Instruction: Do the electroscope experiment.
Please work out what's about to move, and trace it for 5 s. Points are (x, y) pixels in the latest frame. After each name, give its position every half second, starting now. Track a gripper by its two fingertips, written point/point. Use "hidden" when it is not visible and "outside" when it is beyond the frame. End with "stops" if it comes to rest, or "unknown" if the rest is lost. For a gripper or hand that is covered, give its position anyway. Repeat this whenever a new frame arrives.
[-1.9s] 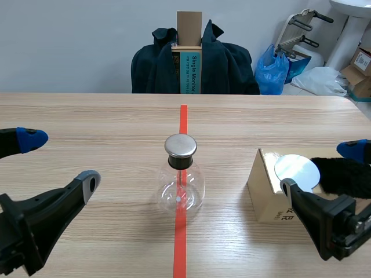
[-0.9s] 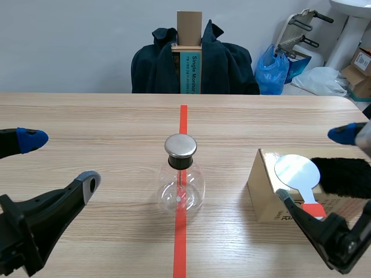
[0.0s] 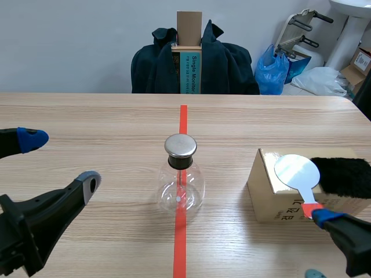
white round paddle with red-taped handle: (300, 182) (300, 182) (300, 182) (301, 181) (302, 177) hidden hidden (301, 0) (224, 81) (227, 124) (221, 137)
robot's left gripper: (41, 139)/(89, 171) (41, 139)/(89, 171) (41, 139)/(89, 171) (41, 139)/(89, 171) (41, 139)/(89, 171) (61, 161)/(78, 177) (91, 180)/(91, 180) (137, 190)/(137, 190) stops
robot's right gripper: (308, 273)/(317, 220) (318, 222)/(334, 179) (308, 220)/(322, 177) (313, 206)/(316, 194) (327, 187)/(328, 186) outside outside outside (242, 104)/(243, 103) (241, 145)/(241, 144) (236, 156)/(236, 155)

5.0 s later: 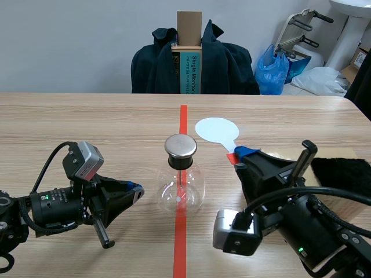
white round paddle with red-taped handle: (221, 137) (224, 136) (227, 134) (230, 133) (212, 139) (193, 148) (193, 149) (202, 144) hidden hidden hidden
robot's left gripper: (140, 189)/(140, 189) (142, 186)/(142, 186) (142, 188)/(142, 188) (142, 188)/(142, 188) (142, 188)/(142, 188) (142, 188)/(142, 188) (142, 188)/(142, 188) (142, 188)/(142, 188) (142, 188)/(142, 188) (141, 188)/(141, 188) (80, 181)/(80, 181)
robot's right gripper: (236, 156)/(236, 155) (214, 168)/(215, 168) (210, 172)/(210, 171) (243, 153)/(243, 152) (237, 155)/(237, 154) (210, 171)/(211, 170) (206, 175)/(206, 174) (231, 158)/(231, 157) (318, 84)/(319, 82) outside outside

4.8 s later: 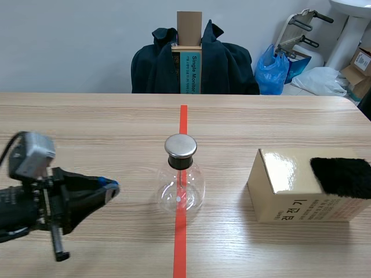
white round paddle with red-taped handle: hidden hidden hidden hidden (347, 185) (353, 184) (348, 185) (346, 187) (344, 188) (353, 181) (365, 127)
robot's left gripper: (114, 185)/(114, 185) (54, 175)/(71, 229) (51, 167)/(72, 217) stops
robot's right gripper: outside outside outside (368, 208)/(369, 208) (367, 216)/(368, 215) (357, 219)/(357, 218) (361, 217)/(362, 216) (362, 220)/(363, 219) (370, 220)/(370, 219) (367, 220)/(368, 219) outside

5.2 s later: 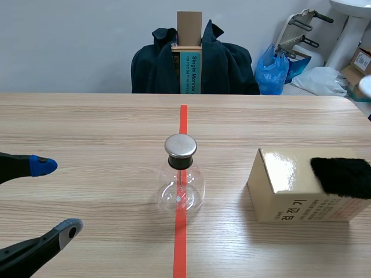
white round paddle with red-taped handle: (370, 94) hidden hidden hidden (236, 53) (233, 128) (217, 133) (200, 140) (191, 145) (211, 136) (234, 128)
robot's left gripper: (50, 167)/(74, 216) (56, 182)/(67, 205) (125, 192)/(125, 192) (136, 190)/(136, 190) (136, 190)/(136, 190) (142, 191)/(142, 191) stops
robot's right gripper: outside outside outside outside (255, 75)/(255, 74) (249, 145)/(250, 144) (238, 150)/(238, 149) (223, 158)/(223, 157) (214, 164)/(214, 163) (231, 153)/(231, 152) (256, 143)/(256, 142)

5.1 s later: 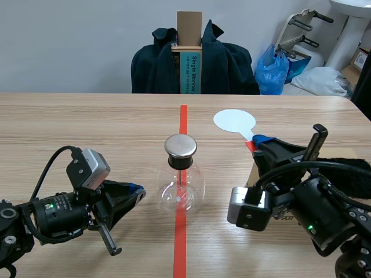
white round paddle with red-taped handle: (238, 127) (202, 142) (195, 146) (194, 146) (217, 134) (231, 126) (211, 135) (191, 143) (188, 144) (194, 140) (208, 131)
robot's right gripper: (254, 144)/(254, 143) (223, 160)/(224, 159) (213, 166)/(213, 165) (219, 161)/(219, 160) (256, 140)/(256, 140) (241, 146)/(241, 145) (214, 161)/(214, 160) (213, 161)/(213, 160) (214, 160)/(214, 159) (218, 157)/(218, 156) (229, 148)/(229, 147)

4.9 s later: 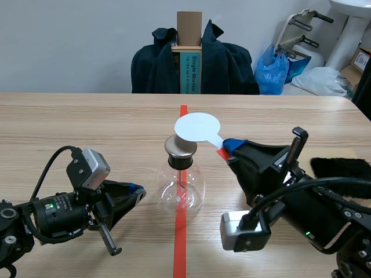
white round paddle with red-taped handle: (203, 133) (227, 122) (227, 122) (213, 129) (199, 136) (193, 141) (187, 146) (186, 147) (208, 132) (230, 118) (254, 123)
robot's right gripper: (226, 150)/(226, 150) (254, 135)/(254, 134) (228, 149)/(228, 148) (211, 164)/(211, 163) (223, 153)/(223, 152) (249, 137)/(250, 136) (226, 150)/(226, 150) (208, 166)/(208, 166) (218, 156)/(218, 156) (250, 136)/(251, 135) (264, 131)/(264, 130)

